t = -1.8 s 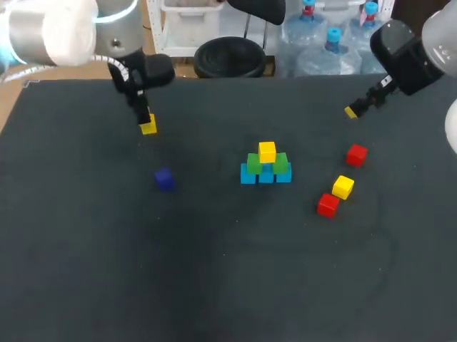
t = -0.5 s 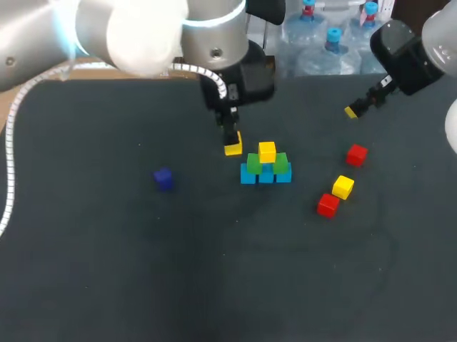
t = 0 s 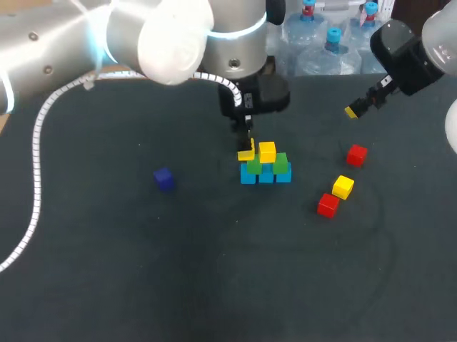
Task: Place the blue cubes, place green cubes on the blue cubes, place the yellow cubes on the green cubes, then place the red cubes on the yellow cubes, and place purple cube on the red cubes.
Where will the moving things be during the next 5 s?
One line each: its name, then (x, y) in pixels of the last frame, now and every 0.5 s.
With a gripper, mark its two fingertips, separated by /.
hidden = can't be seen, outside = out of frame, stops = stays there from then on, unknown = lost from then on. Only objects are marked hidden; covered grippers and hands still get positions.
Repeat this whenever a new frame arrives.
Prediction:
robot's left gripper: (244, 142)/(245, 153) (247, 139)/(247, 149) (248, 141)/(249, 151) (250, 144)/(250, 154) (249, 145)/(250, 155) (250, 145)/(250, 155) (250, 145)/(250, 155) (249, 145)/(250, 158) (248, 141)/(250, 166) (231, 116)/(238, 141) (185, 97)/(205, 119)

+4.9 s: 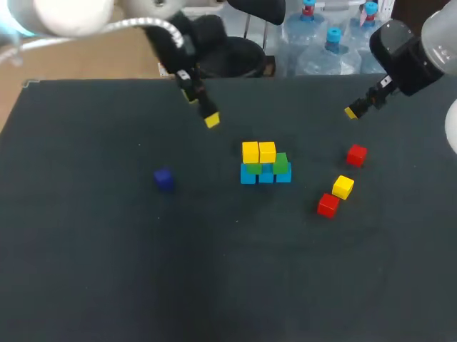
yellow cube: (343, 187) (343, 187) (343, 187) (343, 187) (343, 187) (344, 186) (346, 182) (338, 161) (331, 154) (328, 165) (326, 173)
robot's left gripper: (195, 100)/(212, 123) (158, 100)/(184, 120) (145, 95)/(175, 112) (129, 71)/(162, 85) (125, 73)/(158, 87) (123, 73)/(156, 87) (124, 70)/(157, 82) stops
robot's right gripper: (351, 113)/(377, 90) (345, 135)/(364, 107) (338, 165)/(354, 139) (340, 191)/(354, 163) (342, 194)/(356, 168) (337, 195)/(348, 171) (340, 188)/(344, 179) (341, 166)/(341, 155) (316, 150)/(314, 138) (322, 163)/(321, 152) (322, 178)/(322, 167)

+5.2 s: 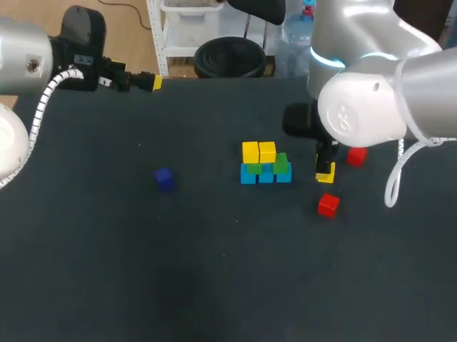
yellow cube: (326, 172) (323, 178) (323, 181) (315, 167) (307, 152) (299, 142) (293, 144) (289, 148) (287, 150) stops
robot's right gripper: (322, 177)/(322, 167) (327, 191)/(328, 163) (329, 184)/(329, 174) (328, 169)/(328, 159) (319, 143)/(316, 133) (307, 143)/(304, 132) (299, 144)/(295, 134) (297, 150)/(293, 140) (295, 151)/(291, 141) stops

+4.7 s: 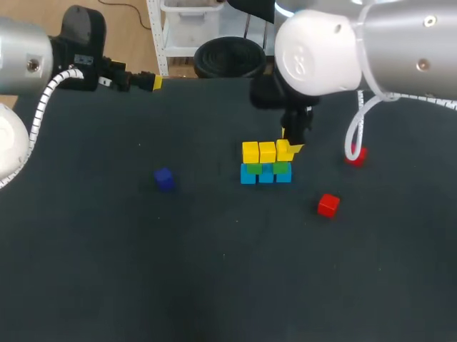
robot's right gripper: (293, 151)/(289, 141) (292, 152)/(288, 143) (292, 152)/(288, 143) (292, 153)/(288, 144) (292, 153)/(288, 144) (292, 153)/(288, 143) (295, 160)/(285, 137) (292, 154)/(288, 144) stops

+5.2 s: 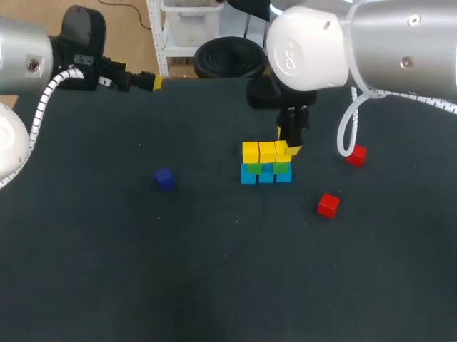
red cube: (356, 155) (356, 155) (356, 155) (356, 155) (357, 155) (357, 154) (355, 135) (328, 119) (303, 119) (288, 128) (282, 137)
robot's right gripper: (291, 153)/(285, 140) (299, 151)/(293, 124) (335, 149)/(344, 125) (355, 159)/(368, 136) (352, 164)/(364, 141) (353, 160)/(358, 149) (352, 139)/(353, 130) (328, 111)/(328, 101) (296, 125)/(294, 115) (284, 132)/(283, 122) (280, 144)/(278, 134)

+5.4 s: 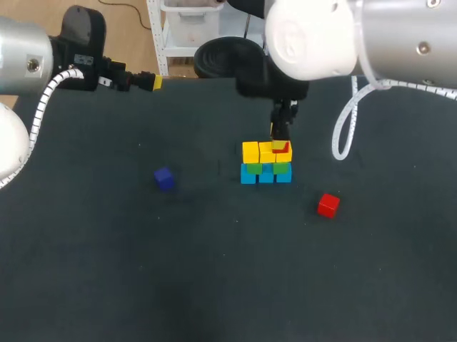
robot's right gripper: (278, 148)/(277, 138) (275, 147)/(274, 137) (273, 145)/(272, 136) (276, 144)/(274, 135) (276, 145)/(274, 136) (276, 145)/(274, 136) (276, 150)/(273, 131) (279, 147)/(276, 127) (278, 144)/(276, 131) (281, 145)/(279, 119) (305, 141)/(310, 116)

